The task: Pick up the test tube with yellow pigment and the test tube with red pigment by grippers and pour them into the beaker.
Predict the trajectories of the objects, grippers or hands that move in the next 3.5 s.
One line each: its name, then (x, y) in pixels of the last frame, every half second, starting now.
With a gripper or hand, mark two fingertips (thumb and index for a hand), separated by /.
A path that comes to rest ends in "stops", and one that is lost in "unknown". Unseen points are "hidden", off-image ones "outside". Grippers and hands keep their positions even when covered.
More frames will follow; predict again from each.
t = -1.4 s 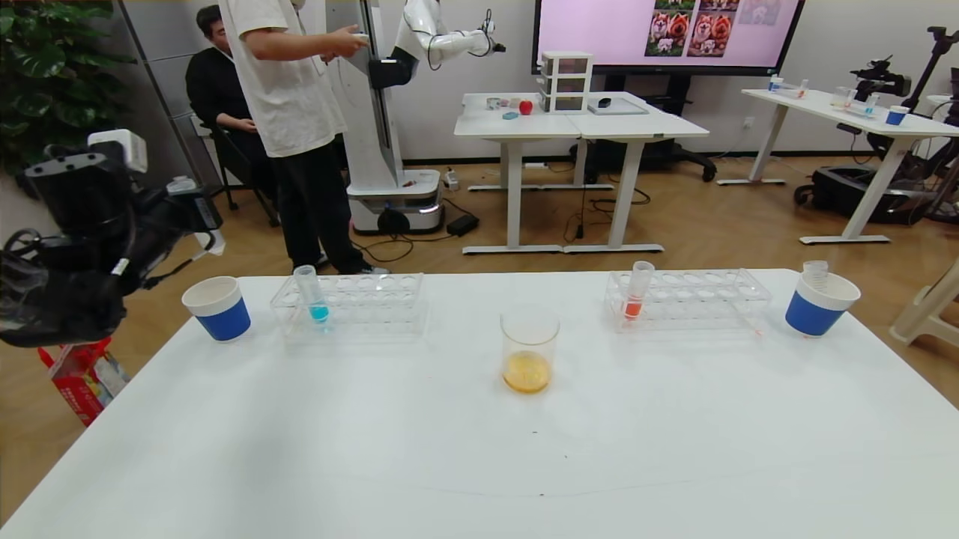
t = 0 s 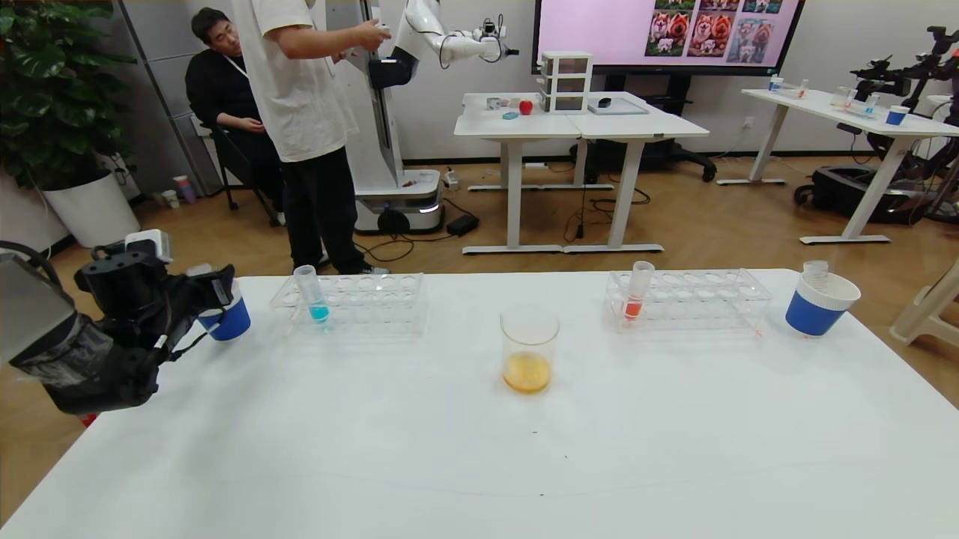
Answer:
human hand (standing person) on the right: (379, 21)/(390, 31) (386, 19)/(396, 29) (392, 17)/(403, 26) (399, 15)/(409, 24) (404, 16)/(414, 24) (409, 16)/(418, 25) stops
robot's left gripper: (189, 277)/(229, 269) (181, 260)/(246, 248) (252, 206)/(318, 200) (173, 154)/(260, 147) (3, 167)/(133, 169) outside outside outside

